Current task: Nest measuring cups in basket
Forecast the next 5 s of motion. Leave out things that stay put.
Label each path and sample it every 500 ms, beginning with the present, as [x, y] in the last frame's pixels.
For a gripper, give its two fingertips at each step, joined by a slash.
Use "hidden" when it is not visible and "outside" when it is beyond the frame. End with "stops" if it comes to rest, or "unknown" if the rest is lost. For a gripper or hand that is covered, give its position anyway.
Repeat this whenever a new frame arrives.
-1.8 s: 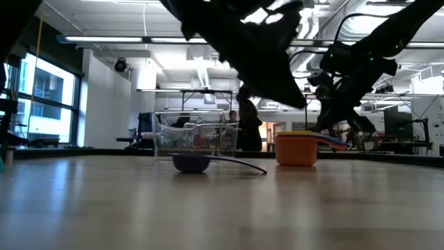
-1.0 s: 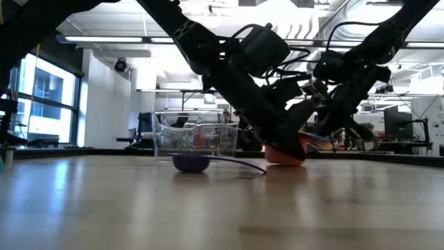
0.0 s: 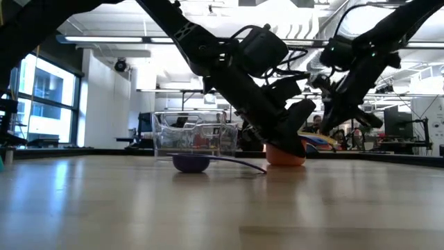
robot's left gripper: [304, 154]/[304, 154] [305, 155]/[305, 155] [309, 155]/[309, 155] [311, 151]/[311, 151] [307, 160]/[307, 160] [280, 131]/[280, 131] [233, 67]/[233, 67] [229, 51]/[229, 51] stops
robot's right gripper: [321, 134]/[321, 134] [317, 150]/[317, 150] [317, 143]/[317, 143] [314, 141]/[314, 141] [323, 137]/[323, 137] [338, 134]/[338, 134] [331, 91]/[334, 96] [441, 80]/[441, 82] outside [396, 150]/[396, 150] [405, 129]/[405, 129]

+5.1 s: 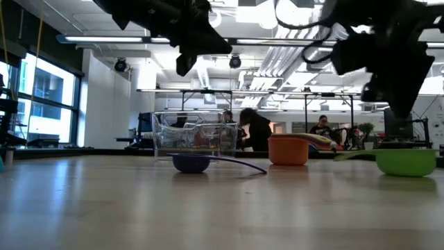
green measuring cup: [398, 161] [393, 161] [388, 160] [386, 160] [387, 157] [390, 143] [347, 126] [304, 109] [292, 122] [291, 132] [296, 137]
robot's left gripper: [231, 50]/[231, 50] [232, 49]/[232, 49] [232, 49]/[232, 49] [232, 49]/[232, 49] [232, 49]/[232, 49] [228, 34]/[228, 34] [218, 19]/[218, 19] [219, 15]/[219, 15] [219, 18]/[219, 18] stops
robot's right gripper: [404, 118]/[404, 118] [408, 119]/[416, 128] [415, 141]/[435, 159] [418, 145]/[433, 164] [438, 151]/[443, 169] [439, 130]/[439, 132] [329, 75]/[330, 75] [324, 95]/[324, 95] [312, 108]/[312, 111] [318, 103]/[321, 115] [354, 102]/[356, 110]

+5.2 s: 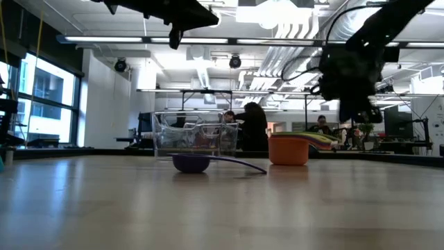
robot's left gripper: [218, 22]/[218, 22] [218, 24]/[218, 24] [215, 31]/[215, 31] [205, 51]/[205, 51] [191, 69]/[191, 69] [180, 77]/[180, 77] [135, 86]/[134, 81] [42, 145]/[25, 120] [15, 163]/outside outside outside
robot's right gripper: [341, 121]/[342, 121] [330, 152]/[330, 152] [332, 154]/[332, 154] [333, 154]/[333, 154] [331, 154]/[331, 154] [353, 158]/[353, 158] [357, 126]/[357, 126] [344, 128]/[344, 128] [335, 131]/[335, 131] [332, 130]/[332, 130] [331, 130]/[331, 130]

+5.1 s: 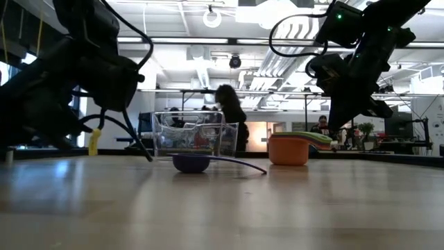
teal measuring cup: hidden [5, 153] [5, 153] [5, 153] [6, 153] [13, 144] [73, 115] [204, 78] [268, 91] [279, 113] [283, 131]
robot's left gripper: outside [10, 131]/[10, 131] [18, 123]/[18, 122] [0, 127]/[2, 124] [1, 146]/[5, 151] [11, 154]/[11, 154] [94, 59]/[94, 59] [221, 57]/[221, 57] [281, 86]/[281, 86] [282, 116]/[282, 116] [285, 121]/[286, 123]
robot's right gripper: [331, 130]/[331, 130] [331, 130]/[331, 130] [330, 130]/[330, 130] [331, 131]/[331, 131] [330, 131]/[330, 131] [330, 131]/[330, 131] [315, 116]/[315, 116] [299, 21]/[299, 21] [309, 12]/[309, 12] [305, 18]/[305, 18] [304, 20]/[304, 20]

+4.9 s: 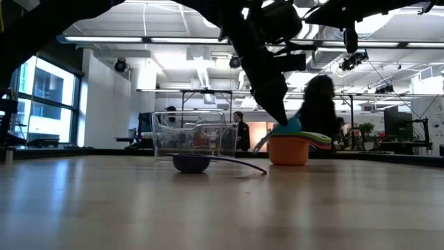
teal measuring cup: [283, 130] [283, 134] [283, 135] [283, 135] [281, 135] [280, 135] [283, 135] [290, 135] [293, 135] stops
robot's left gripper: [283, 121]/[284, 123] [275, 97]/[277, 99] [261, 120]/[261, 120] [265, 134]/[265, 134] [257, 136]/[257, 136] [256, 133]/[256, 133] [259, 142]/[259, 142] [284, 137]/[284, 137] [307, 121]/[307, 121] [291, 137]/[291, 137] [307, 137]/[307, 137]

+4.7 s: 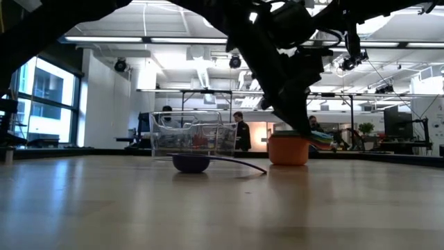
purple measuring cup: [198, 162] [198, 162] [198, 162] [198, 162] [198, 162] [198, 162] [198, 162] [195, 163] [170, 143] [180, 116] [189, 88]
robot's left gripper: [307, 135]/[307, 135] [288, 135]/[288, 135] [286, 37]/[286, 37] outside [218, 2]/[218, 2] [190, 42]/[190, 40] [184, 127]/[185, 115] [182, 166]/[183, 161] [172, 145]/[172, 145] [180, 69]/[180, 69] [191, 72]/[191, 72]
robot's right gripper: [305, 25]/[305, 25] [307, 32]/[307, 32] [336, 119]/[336, 119] [325, 148]/[325, 148] [345, 147]/[345, 147] [313, 74]/[313, 74] [316, 80]/[316, 80] [317, 82]/[317, 82] [315, 79]/[315, 79] [267, 22]/[268, 35] [239, 31]/[240, 58]

